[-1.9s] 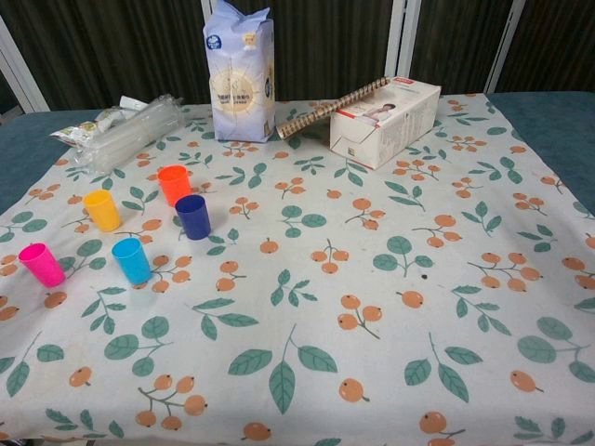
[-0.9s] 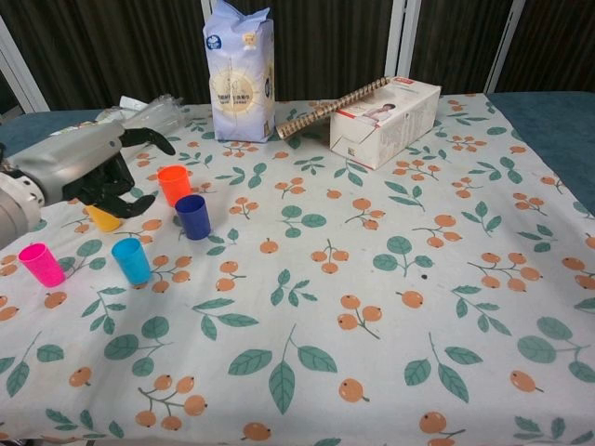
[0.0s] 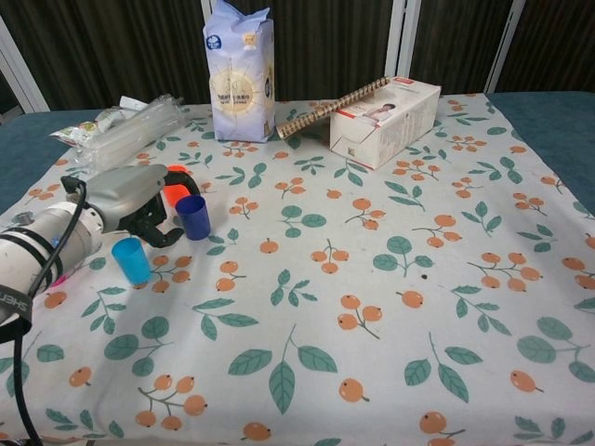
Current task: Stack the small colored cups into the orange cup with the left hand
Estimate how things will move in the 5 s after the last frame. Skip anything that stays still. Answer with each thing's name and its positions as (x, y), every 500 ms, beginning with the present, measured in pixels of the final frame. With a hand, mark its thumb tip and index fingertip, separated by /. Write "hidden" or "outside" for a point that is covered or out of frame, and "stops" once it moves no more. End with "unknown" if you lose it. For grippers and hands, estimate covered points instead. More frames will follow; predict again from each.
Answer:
dark blue cup: (193, 216) (192, 219) (182, 178) (160, 163) (172, 181) (173, 187) stops
yellow cup: hidden hidden (102, 210) (102, 210) (102, 210) (102, 210) (102, 210) (105, 200) (118, 151) (152, 146) (167, 163)
left robot hand: (181, 230)/(198, 196) (190, 231)/(205, 203) (180, 190)/(192, 160) (160, 173)/(167, 145) (169, 185)/(179, 146) (115, 186)/(130, 137) (92, 221)/(103, 185) (101, 211)/(105, 182) (117, 161)/(115, 132) (151, 154)/(150, 126) (166, 172)/(167, 144)

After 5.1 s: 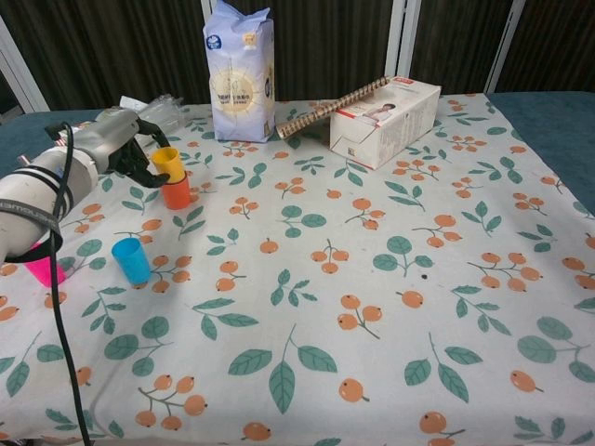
yellow cup: (168, 167) (172, 185) stops
light blue cup: (132, 260) (132, 260) (132, 260) (132, 260) (133, 256) (143, 202) (160, 138) (167, 162) (172, 181) stops
left robot hand: (168, 176)/(169, 149) (163, 183)/(172, 121) (124, 239)/(152, 171) (132, 263)/(152, 221) (132, 262)/(146, 237) (143, 208)/(153, 184) (161, 143)/(167, 120) (169, 166)/(174, 145) (164, 175)/(170, 120) (50, 227)/(73, 166) (32, 273)/(53, 230)

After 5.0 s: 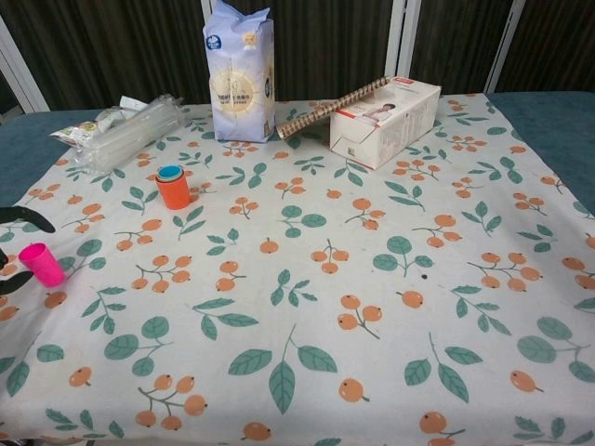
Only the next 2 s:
pink cup: (42, 265) (44, 256) (54, 211) (126, 163) (159, 153)
left robot hand: (32, 273)/(53, 230) (42, 267)/(56, 243) (56, 220)/(65, 201) (129, 170)/(133, 152) (162, 159)/(164, 140)

